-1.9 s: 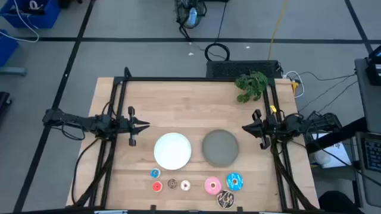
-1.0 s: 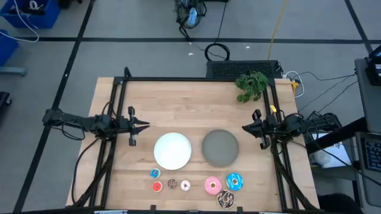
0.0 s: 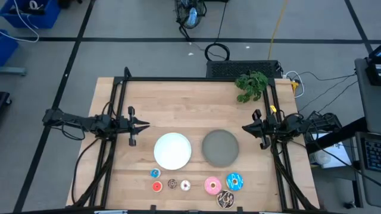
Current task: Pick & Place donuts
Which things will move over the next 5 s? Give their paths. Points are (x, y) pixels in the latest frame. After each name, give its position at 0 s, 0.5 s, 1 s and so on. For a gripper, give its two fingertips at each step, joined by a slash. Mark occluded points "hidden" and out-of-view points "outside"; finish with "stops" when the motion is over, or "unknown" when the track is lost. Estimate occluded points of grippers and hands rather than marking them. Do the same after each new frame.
robot's left gripper: (150, 123)/(151, 125) (150, 123)/(151, 125) (150, 123)/(151, 125) (150, 123)/(151, 125) (150, 123)/(151, 125) (150, 123)/(151, 125) (150, 123)/(151, 125) (150, 122)/(150, 124) (148, 118)/(149, 120) (149, 114)/(149, 116) (148, 113)/(148, 115)

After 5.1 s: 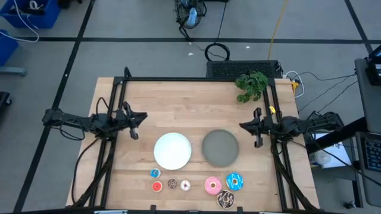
robot's right gripper: (239, 126)/(239, 126) (237, 126)/(237, 126) (234, 130)/(234, 130) (232, 136)/(232, 136) (233, 157)/(233, 157) (241, 172)/(241, 171) (236, 181)/(235, 170) (236, 183)/(235, 173) (234, 181)/(234, 172) (236, 180)/(235, 173) (236, 180)/(236, 179)

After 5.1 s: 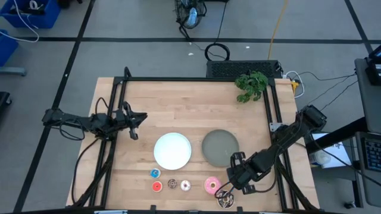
large blue sprinkled donut: hidden (235, 174) (227, 157) (223, 132) (225, 137) (226, 140) stops
robot's right gripper: (237, 177)/(237, 176) (232, 167)/(231, 167) (227, 150)/(227, 149) (223, 129)/(223, 129) (224, 135)/(224, 135) (225, 137)/(225, 137) (225, 138)/(225, 134) (222, 137)/(222, 130) (217, 149)/(217, 147) (221, 164)/(221, 164) (220, 168)/(220, 168)

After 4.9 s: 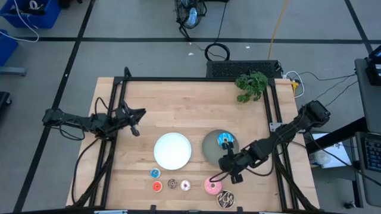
large chocolate drizzled donut: (225, 199) hidden hidden hidden hidden hidden hidden hidden hidden (236, 175) (233, 173)
robot's right gripper: (220, 166)/(220, 166) (224, 176)/(224, 176) (232, 189)/(232, 188) (225, 200)/(225, 189) (227, 201)/(227, 187) (225, 198)/(226, 185) (226, 196)/(226, 187) (230, 190)/(230, 189) (238, 172)/(238, 172) stops

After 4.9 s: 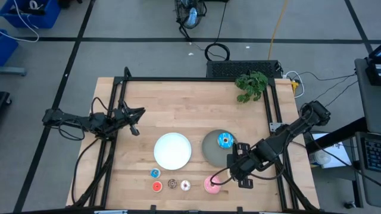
large chocolate drizzled donut: (235, 174) (225, 170) (216, 164) (213, 156) (213, 151) stops
robot's right gripper: (237, 170)/(237, 170) (233, 168)/(233, 168) (214, 157)/(214, 156) (208, 146)/(208, 146) (211, 148)/(212, 147) (211, 151)/(212, 143) (213, 149)/(215, 140) (219, 160)/(220, 153) (220, 175)/(220, 174) (219, 179)/(219, 179) (219, 179)/(219, 179)

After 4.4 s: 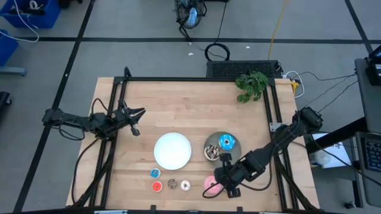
robot's right gripper: (219, 179)/(219, 179) (219, 179)/(219, 179) (218, 179)/(218, 179) (217, 180)/(217, 180) (217, 180)/(217, 180) (217, 180)/(217, 180) (216, 179)/(216, 179) (215, 180)/(215, 180) (213, 181)/(213, 181) (213, 180)/(213, 180) (204, 183)/(204, 183)

